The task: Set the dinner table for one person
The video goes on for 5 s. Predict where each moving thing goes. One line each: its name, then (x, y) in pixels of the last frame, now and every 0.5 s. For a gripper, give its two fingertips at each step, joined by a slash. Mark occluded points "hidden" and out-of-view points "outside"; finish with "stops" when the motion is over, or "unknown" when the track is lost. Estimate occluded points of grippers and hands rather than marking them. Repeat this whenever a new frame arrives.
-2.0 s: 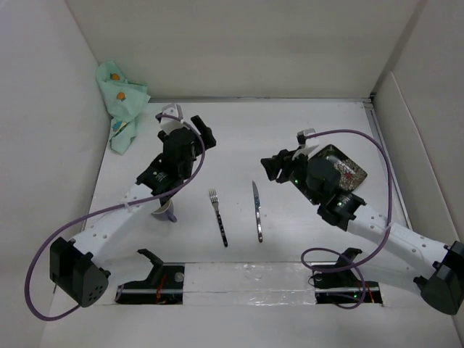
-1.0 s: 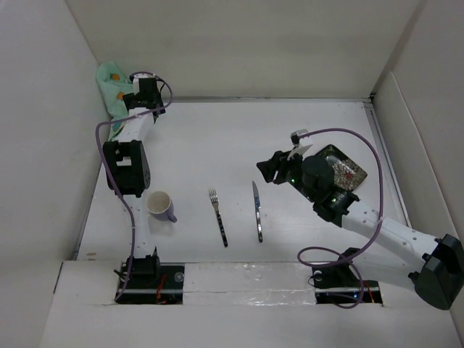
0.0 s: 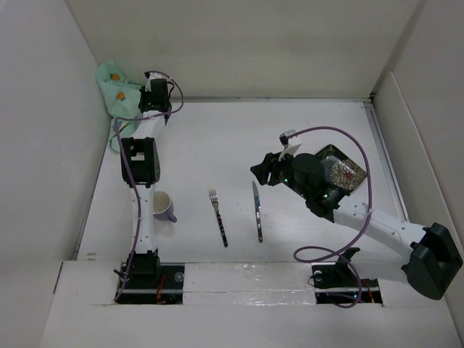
green cartoon placemat: (122, 104) (138, 94) (223, 90) (222, 109) (194, 116) (198, 114) (189, 124) (216, 126) (233, 123) (236, 130) (239, 128)
robot's left gripper: (138, 106)/(139, 106) (164, 88)/(166, 88) (207, 23)/(209, 23) (185, 22)/(187, 22) (188, 36)/(190, 36) outside (165, 16)/(167, 16) (157, 46)/(160, 46) (134, 50)/(136, 49) (177, 72)/(182, 71) (167, 95)/(177, 93)
robot's right gripper: (251, 167)/(261, 163) (251, 166)/(261, 163) (261, 157)/(269, 155) (265, 154)/(278, 152) (254, 166)/(268, 164) (237, 162)/(253, 157) (237, 155)/(237, 155) (268, 139)/(268, 139) (310, 86)/(310, 86) (284, 78)/(284, 78) (290, 95)/(290, 95)

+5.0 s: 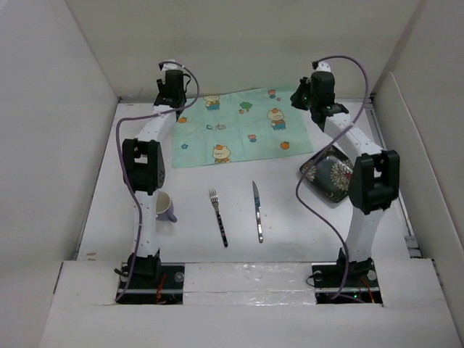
green cartoon placemat: (239, 128) (239, 128) (239, 128) (238, 130) (240, 139) (237, 143) stops
black floral square plate: (333, 173) (333, 173) (333, 173) (333, 173) (333, 173) (333, 173) (333, 173) (333, 173) (333, 173) (333, 170) (314, 119)
robot's left gripper: (168, 96)/(177, 94) (205, 119)/(220, 118) (221, 143)/(237, 141) (219, 146)/(234, 145) (214, 154)/(228, 151) (205, 159)/(222, 154) (211, 141)/(215, 141) (187, 167)/(198, 173) (183, 171)/(196, 177) (180, 169)/(193, 175) (179, 167)/(193, 171)
robot's right gripper: (290, 98)/(290, 98) (273, 144)/(277, 145) (268, 151)/(277, 151) (266, 161)/(273, 161) (263, 176)/(269, 175) (271, 170)/(279, 170) (347, 157)/(347, 157) (355, 185)/(361, 199) (348, 182)/(350, 189) (348, 183)/(348, 183) (339, 131)/(339, 131)

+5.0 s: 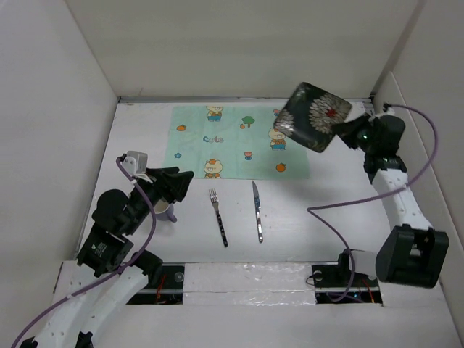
black floral square plate: (312, 117) (238, 134) (233, 131) (233, 138) stops
purple mug: (161, 206) (161, 206) (161, 206) (161, 206) (161, 206) (161, 206) (161, 206) (161, 206) (163, 202) (216, 157) (287, 107)
robot's left gripper: (179, 167)/(192, 171) (175, 165)/(189, 167) (176, 165)/(190, 167) (177, 165)/(191, 167) (177, 165)/(191, 167) (177, 165)/(191, 167) (156, 165)/(162, 164) (133, 170)/(146, 166) (135, 170)/(148, 167) stops
robot's right gripper: (331, 127)/(331, 127) (258, 134)/(258, 134) (252, 131)/(252, 131) (251, 138)/(251, 138) (249, 136)/(252, 139) (260, 132)/(265, 135) (218, 160)/(219, 159) (174, 231)/(183, 220) (171, 215)/(173, 214) (218, 144)/(221, 144) (292, 108)/(294, 108)

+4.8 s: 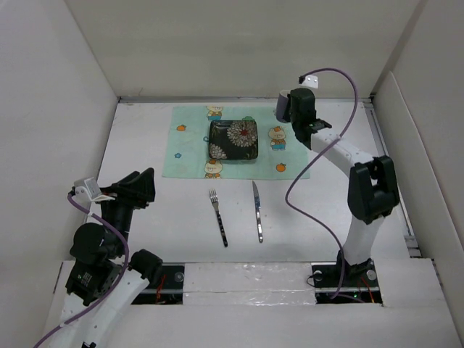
fork with dark handle: (218, 217) (218, 217) (218, 217) (218, 217) (218, 217) (218, 217) (218, 217) (220, 216) (213, 190) (199, 152) (191, 136)
robot's left gripper: (137, 170)/(151, 167) (139, 169)/(153, 166) (141, 168)/(154, 165) (144, 168)/(158, 165) (169, 170)/(183, 166) (205, 186)/(207, 186) (215, 212)/(226, 210) (221, 220)/(229, 219) (215, 214)/(218, 214) (194, 133)/(197, 133) (183, 140)/(186, 141)
robot's right gripper: (287, 107)/(289, 108) (293, 104)/(295, 104) (289, 107)/(291, 107) (292, 114)/(296, 115) (292, 112)/(303, 115) (293, 128)/(293, 128) (289, 157)/(296, 158) (286, 164)/(292, 164) (292, 164)/(298, 164) stops

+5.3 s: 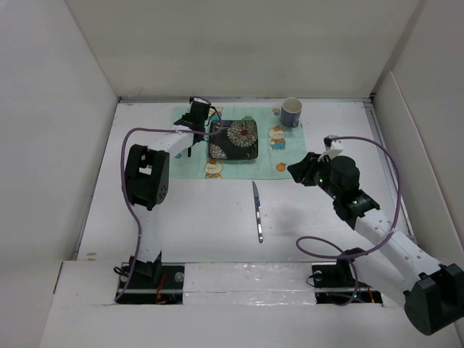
table knife: (257, 211) (257, 211) (257, 211) (257, 211) (258, 212) (261, 204) (269, 165) (275, 133) (275, 137) stops
robot's left gripper: (188, 136)/(191, 136) (191, 142)/(194, 142) (187, 141)/(194, 141) (203, 112)/(205, 112) (184, 161)/(194, 160) (184, 159)/(194, 159) (183, 159)/(199, 160) (184, 160)/(200, 160) (184, 160)/(201, 160) (182, 159)/(200, 159) (171, 156)/(190, 154)
robot's right gripper: (287, 167)/(294, 167) (286, 168)/(293, 168) (284, 170)/(289, 170) (264, 195)/(264, 195) (256, 222)/(264, 219) (265, 219)/(265, 219) (273, 148)/(273, 148) (276, 137)/(276, 137) (278, 143)/(278, 143) (275, 143)/(285, 143) (271, 132)/(288, 130)

